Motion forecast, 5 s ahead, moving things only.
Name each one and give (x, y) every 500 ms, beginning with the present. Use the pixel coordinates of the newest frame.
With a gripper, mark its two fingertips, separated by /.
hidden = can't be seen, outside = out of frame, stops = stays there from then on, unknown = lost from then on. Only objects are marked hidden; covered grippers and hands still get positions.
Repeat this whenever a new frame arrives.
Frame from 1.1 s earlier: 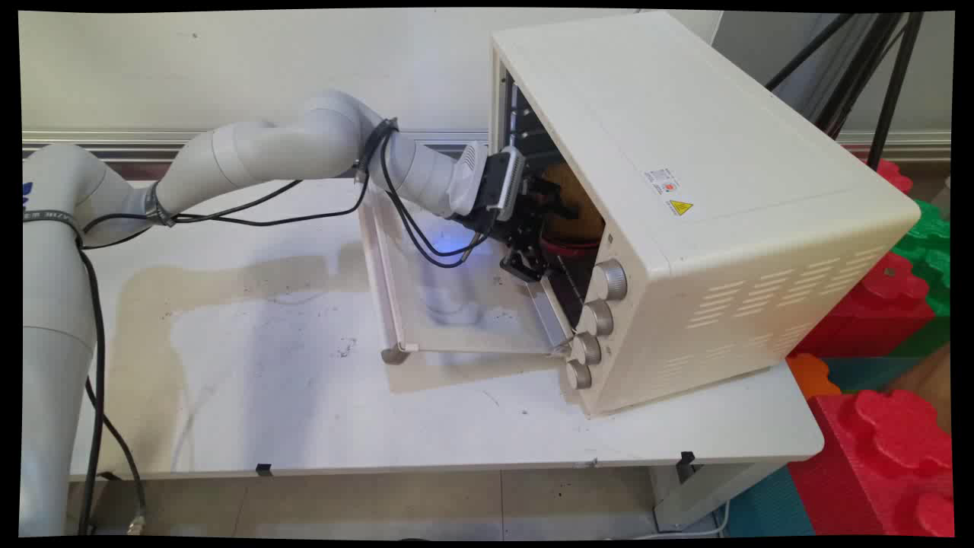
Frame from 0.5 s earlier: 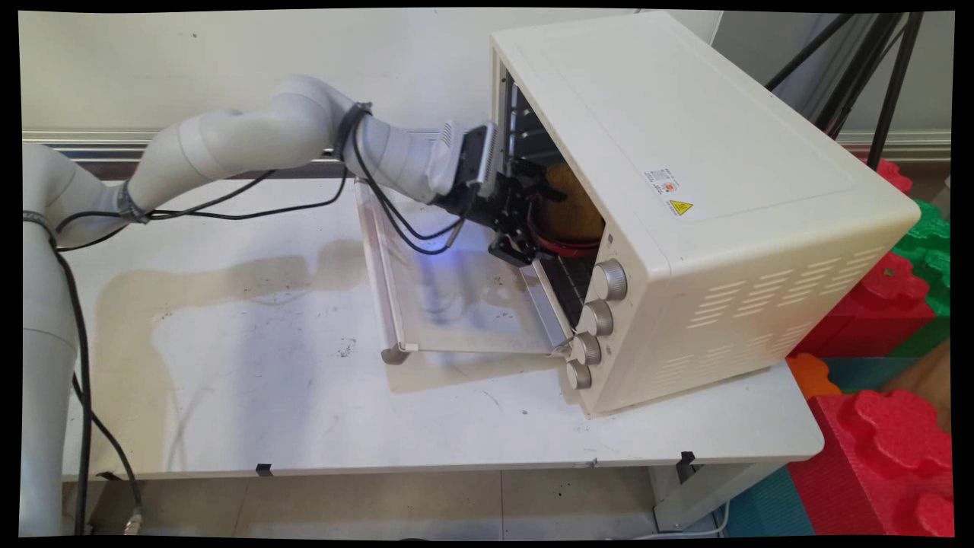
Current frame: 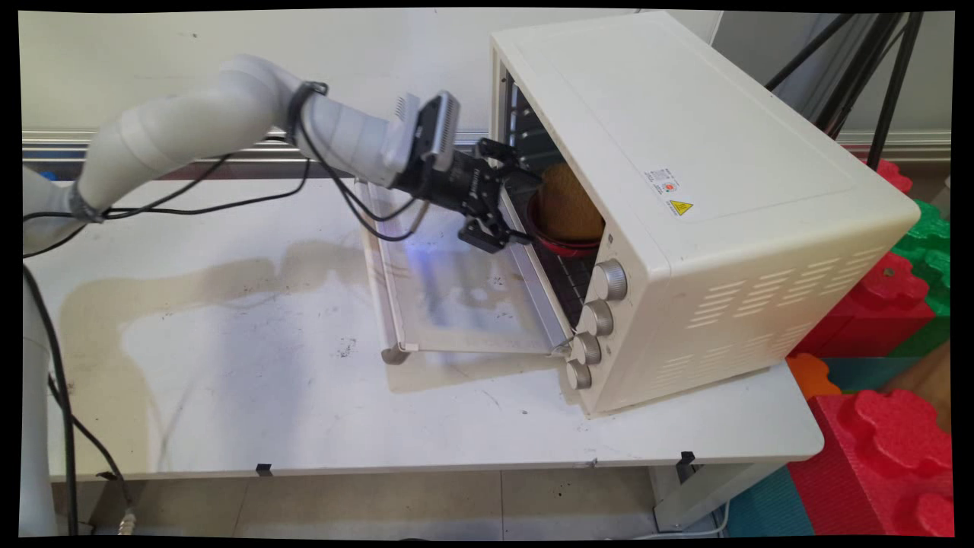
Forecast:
black two-finger gripper: (540, 177)/(530, 241) (506, 169)/(495, 232) (455, 159)/(444, 225) (409, 153)/(397, 221) (377, 152)/(364, 221) (369, 151)/(354, 219) (353, 168)/(339, 233) (335, 204)/(319, 265) (330, 236)/(315, 291) (333, 256)/(319, 309) (344, 262)/(334, 303)

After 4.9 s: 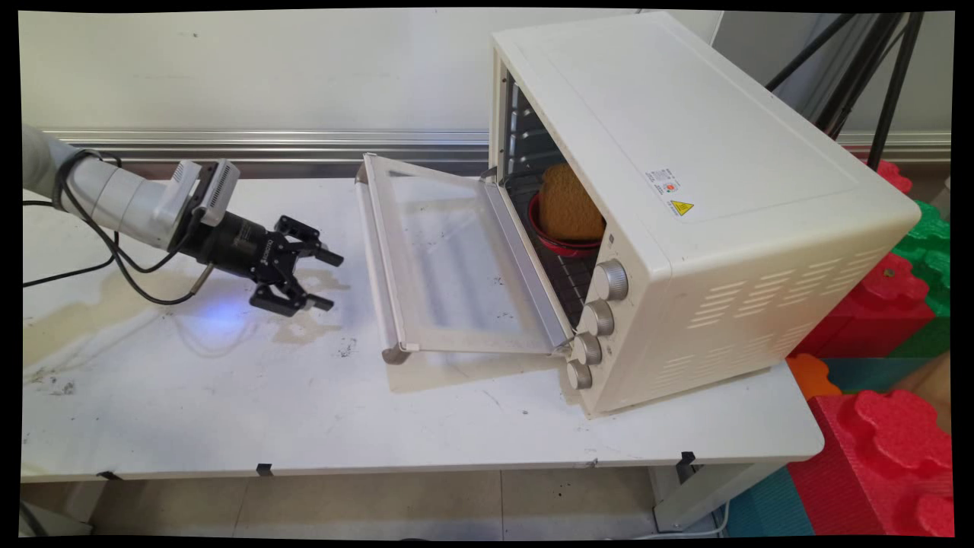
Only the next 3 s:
glass oven door: (452, 259) (452, 259) (452, 259) (453, 257) (456, 248) (467, 233) (481, 221)
black two-finger gripper: (342, 260)/(332, 306) (352, 276)/(349, 285) (367, 274)/(364, 280) (382, 268)/(379, 274) (396, 249)/(395, 255) (412, 224)/(410, 230) (429, 198)/(428, 204)

